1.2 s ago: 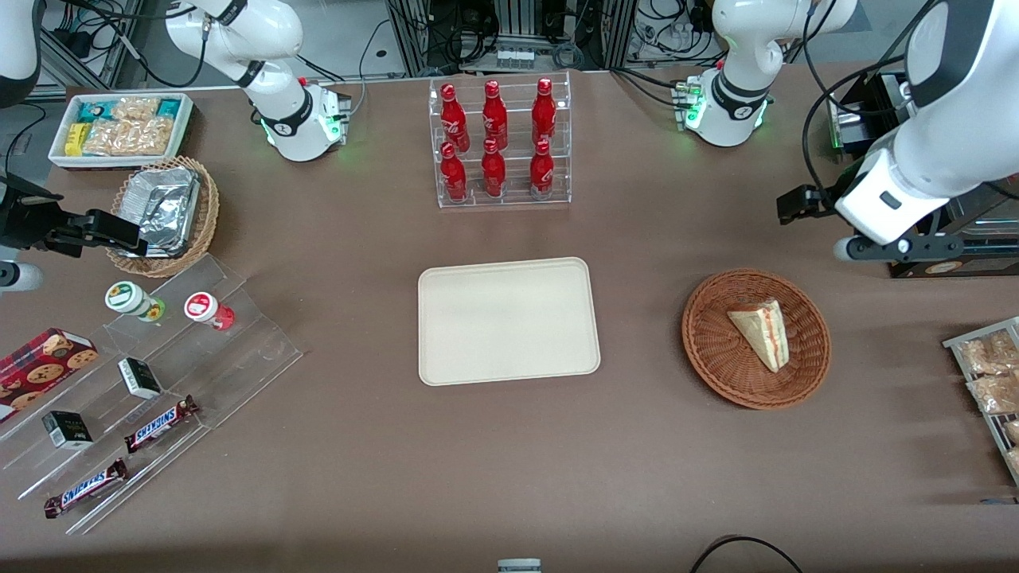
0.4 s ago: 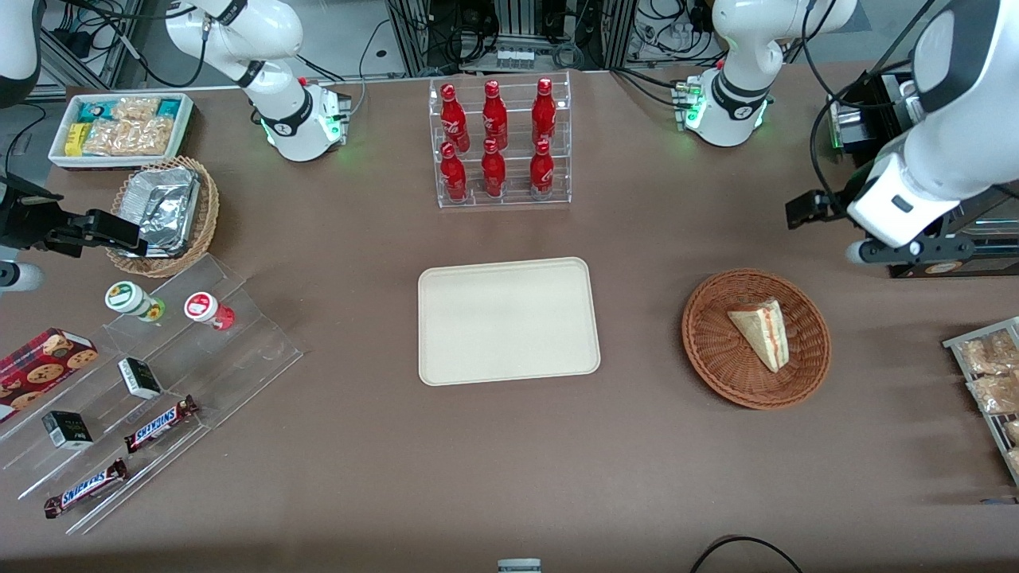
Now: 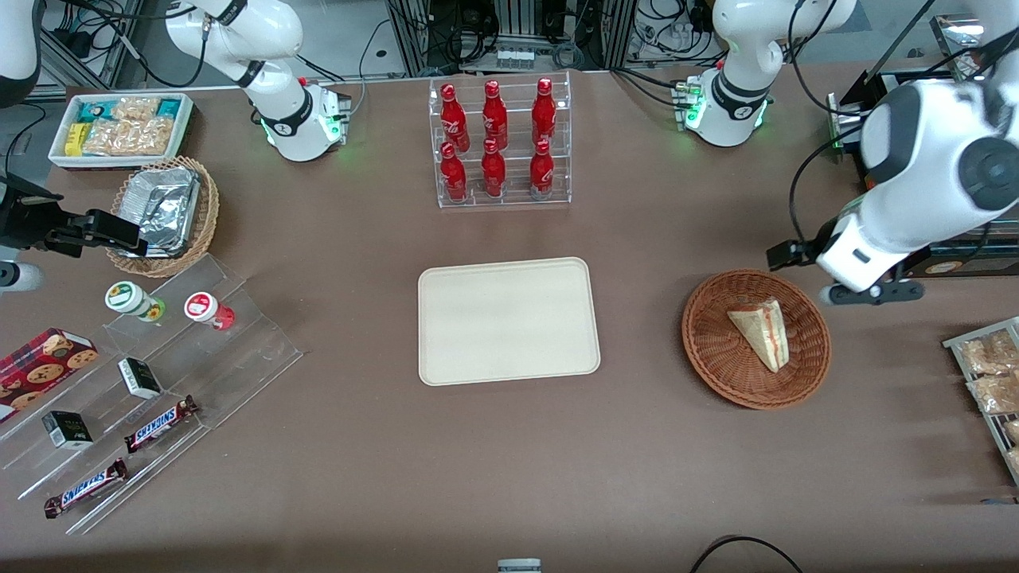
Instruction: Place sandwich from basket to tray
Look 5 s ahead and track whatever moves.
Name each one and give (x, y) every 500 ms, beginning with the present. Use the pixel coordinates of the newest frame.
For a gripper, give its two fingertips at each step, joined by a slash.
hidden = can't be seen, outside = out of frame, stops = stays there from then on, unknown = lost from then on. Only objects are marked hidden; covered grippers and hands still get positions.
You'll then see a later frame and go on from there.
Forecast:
triangular sandwich: (763, 333) (763, 333) (763, 333) (763, 333) (763, 333) (761, 333) (705, 330) (648, 328) (589, 325) (530, 322) (512, 318)
gripper: (773, 266)/(825, 263) (751, 292)/(798, 288) (751, 315)/(790, 298) (749, 323)/(785, 303) (753, 323)/(783, 305) (762, 317)/(773, 310) (733, 313)/(740, 310) (653, 300)/(660, 299) (572, 298)/(579, 297) (521, 299)/(528, 298) (511, 297)/(518, 296)

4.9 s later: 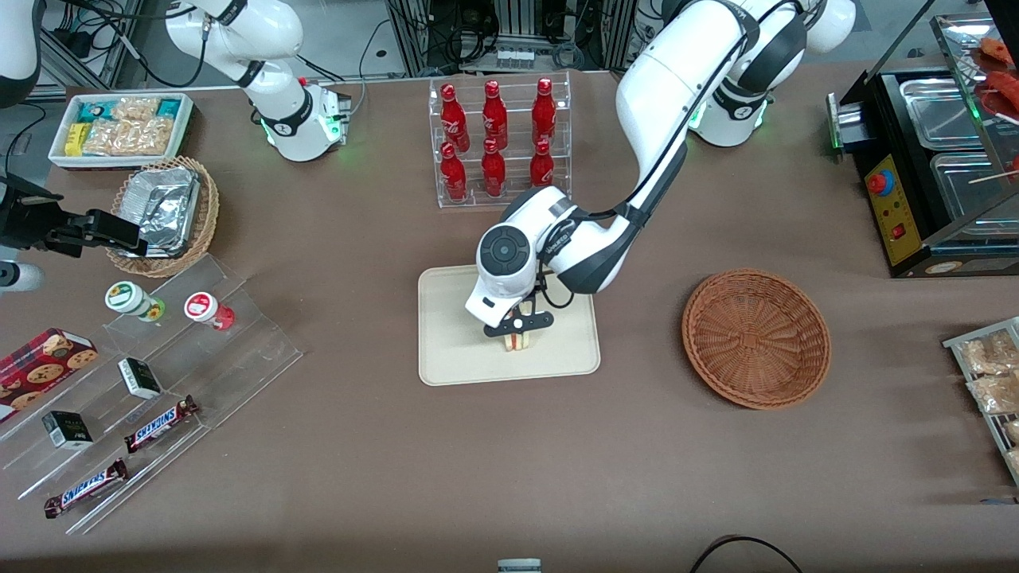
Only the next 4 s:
gripper: (511, 297)/(518, 296) (504, 297)/(519, 294) (486, 298)/(531, 288) (546, 316)/(595, 306) (594, 319)/(646, 313) (625, 311)/(678, 306) (664, 295)/(718, 291) (729, 269)/(787, 270) (796, 214)/(858, 216)

